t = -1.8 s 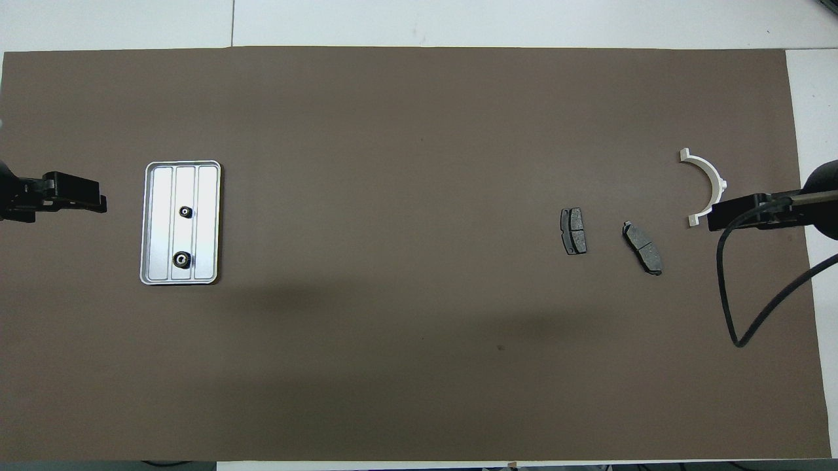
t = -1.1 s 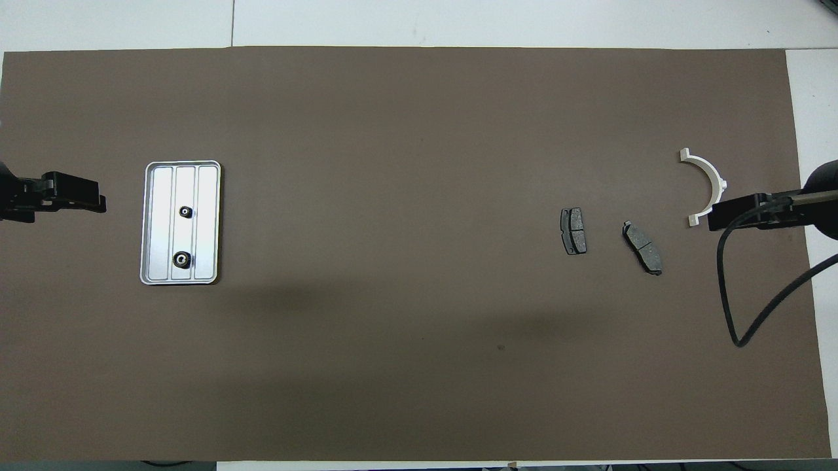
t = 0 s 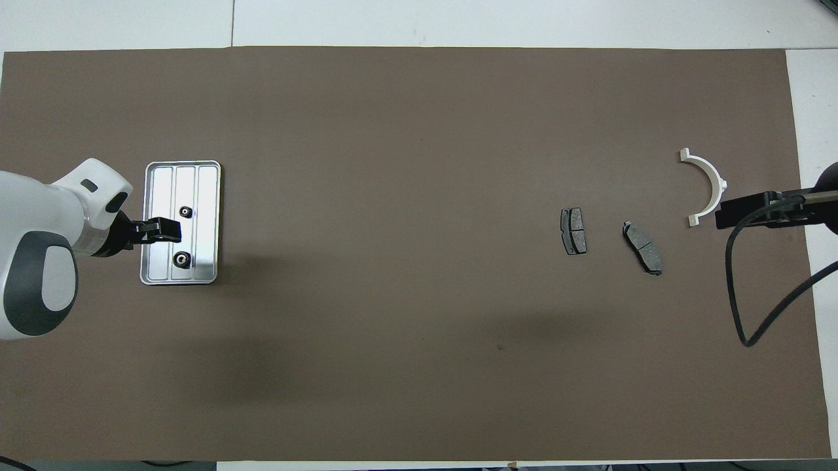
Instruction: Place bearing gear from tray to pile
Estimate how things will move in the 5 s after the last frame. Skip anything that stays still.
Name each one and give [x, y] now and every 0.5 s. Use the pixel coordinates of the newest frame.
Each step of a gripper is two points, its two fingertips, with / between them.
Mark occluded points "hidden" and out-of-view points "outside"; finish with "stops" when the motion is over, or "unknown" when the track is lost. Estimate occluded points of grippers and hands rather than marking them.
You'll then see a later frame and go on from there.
larger black bearing gear: [182, 259] [182, 259] [182, 259] [182, 259] [182, 259] [193, 252] [236, 224] hidden hidden hidden [393, 242]
robot's left gripper: [174, 233]/[127, 241] [185, 248]/[159, 251] [188, 255]/[164, 257] [189, 255]/[165, 258] [191, 255]/[169, 258] [189, 251]/[172, 253] [270, 216]/[252, 222] [380, 223]/[364, 230] [396, 226]/[381, 234] [402, 234]/[383, 244] [355, 210]/[313, 232]
robot's right gripper: [796, 216]/[722, 219] [797, 220]/[721, 228] [798, 215]/[723, 227] [794, 210]/[720, 227] [788, 200]/[714, 221] [687, 214]/[615, 224] [617, 220]/[554, 216] [593, 218]/[536, 212] [591, 219]/[534, 213] [590, 220]/[534, 212] [573, 229]/[518, 214]

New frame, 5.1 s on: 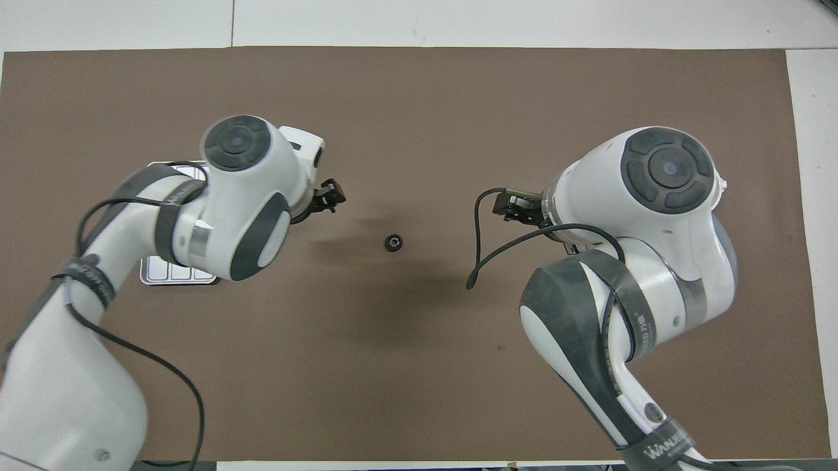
smaller black bearing gear: hidden [186, 212] [186, 212] [186, 212] [186, 212] [186, 212] [177, 206] [171, 202] [172, 201] [175, 201] [180, 200]
robot's left gripper: [330, 206]/[286, 227] [202, 207]/[157, 217] [195, 209]/[167, 215] [189, 207]/[166, 211] [191, 206]/[166, 211] [194, 207]/[173, 212] [185, 209]/[173, 211] [170, 199]/[158, 203] [173, 199]/[161, 203] [175, 200]/[163, 203] [181, 198]/[169, 202]
robot's right gripper: [565, 231]/[511, 214] [486, 251]/[440, 228] [426, 252]/[387, 227] [417, 248]/[379, 223] [418, 252]/[381, 227] [414, 255]/[377, 230] [410, 259]/[377, 237] [407, 256]/[380, 238] [413, 250]/[387, 232] [410, 247]/[390, 233] [407, 247]/[391, 237]

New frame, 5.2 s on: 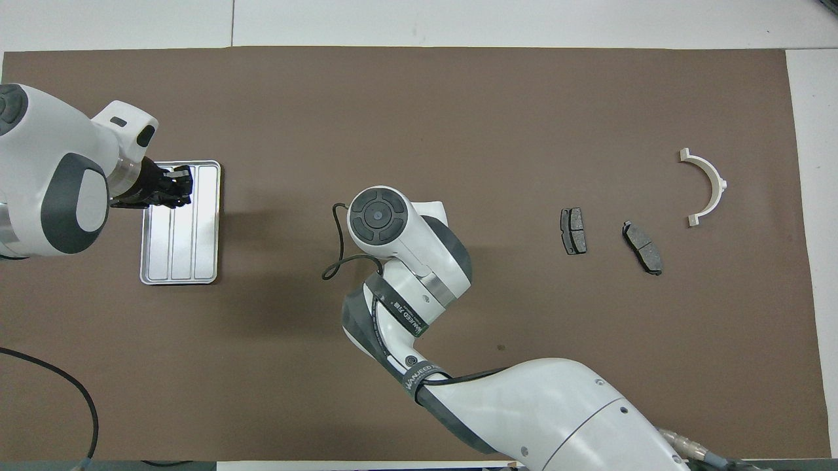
smaller black bearing gear: [182, 199] [216, 195] [251, 196] hidden hidden hidden [382, 239] [382, 239] [382, 239] hidden hidden
robot's left gripper: [184, 197]/[172, 201] [217, 192]/[205, 197] [296, 196]/[284, 202] [381, 220]/[371, 226] [384, 228]/[374, 233] [386, 231]/[374, 238] [348, 193]/[307, 221] [155, 193]/[97, 219] [108, 207]/[44, 231] stops
robot's right gripper: [406, 247]/[392, 237] [422, 236]/[407, 228] [493, 184]/[477, 179] [557, 154]/[539, 153] [594, 142]/[578, 142] [591, 147]/[575, 147] [602, 148]/[558, 149] [550, 174]/[503, 164] [467, 223]/[424, 202] [418, 258]/[379, 232] [411, 263]/[374, 237]

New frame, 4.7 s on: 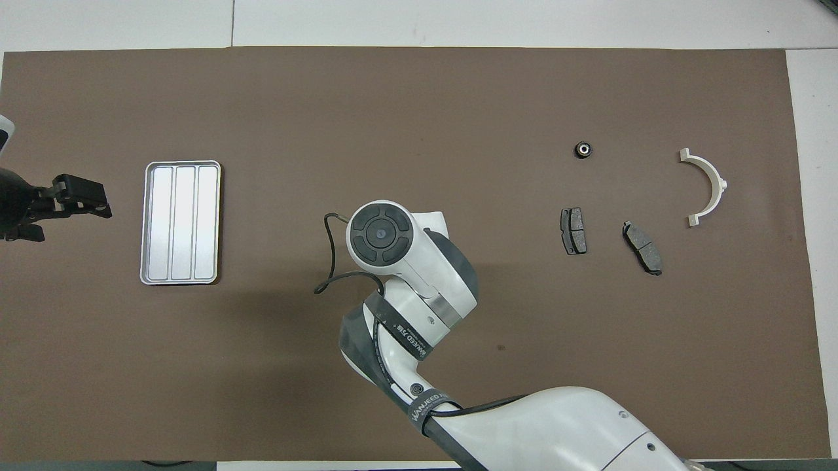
robot's right gripper: [411, 262]/[373, 237] [409, 265]/[372, 240] [411, 263]/[374, 238] [408, 261]/[375, 238] [402, 253]/[381, 239] [396, 247]/[387, 240] [405, 245]/[395, 239] [464, 197]/[452, 193] [578, 162]/[562, 161] [644, 142]/[630, 144] [631, 151]/[619, 153]

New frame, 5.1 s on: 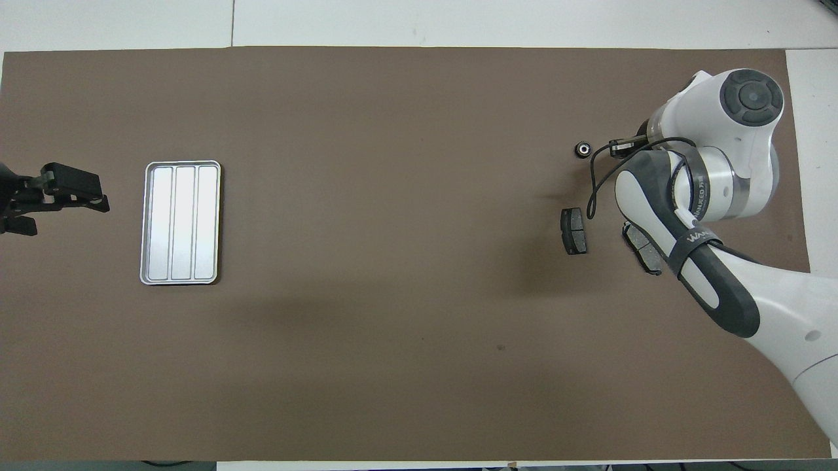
robot's right gripper: [634, 150]/[622, 152] [638, 150]/[626, 152] [641, 149]/[624, 152] [661, 144]/[614, 150] [730, 144]/[668, 152] [782, 169]/[709, 177] [776, 173]/[704, 180] [783, 178]/[710, 185] [776, 188]/[704, 195] [786, 204]/[714, 209] [790, 217]/[718, 222]

